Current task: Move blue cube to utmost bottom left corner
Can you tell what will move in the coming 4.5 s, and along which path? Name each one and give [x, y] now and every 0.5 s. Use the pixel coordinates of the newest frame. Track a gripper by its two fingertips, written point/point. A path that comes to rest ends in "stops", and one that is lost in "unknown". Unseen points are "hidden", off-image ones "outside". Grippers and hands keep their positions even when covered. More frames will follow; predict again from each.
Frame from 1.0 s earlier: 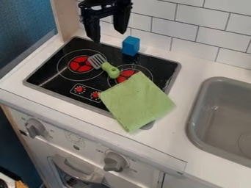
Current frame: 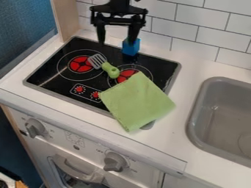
blue cube: [131, 46] [131, 46] [131, 46] [131, 46] [131, 46] [108, 32] [72, 27] [47, 48] [48, 70] [47, 71]
black robot gripper: [102, 43]/[131, 45] [108, 45]/[135, 47] [114, 47]/[140, 50] [119, 49]/[144, 52] [121, 53]/[141, 55] [99, 42]/[117, 41] [64, 38]/[84, 35] [41, 60]/[59, 55] [42, 82]/[59, 75] [41, 84]/[62, 74]

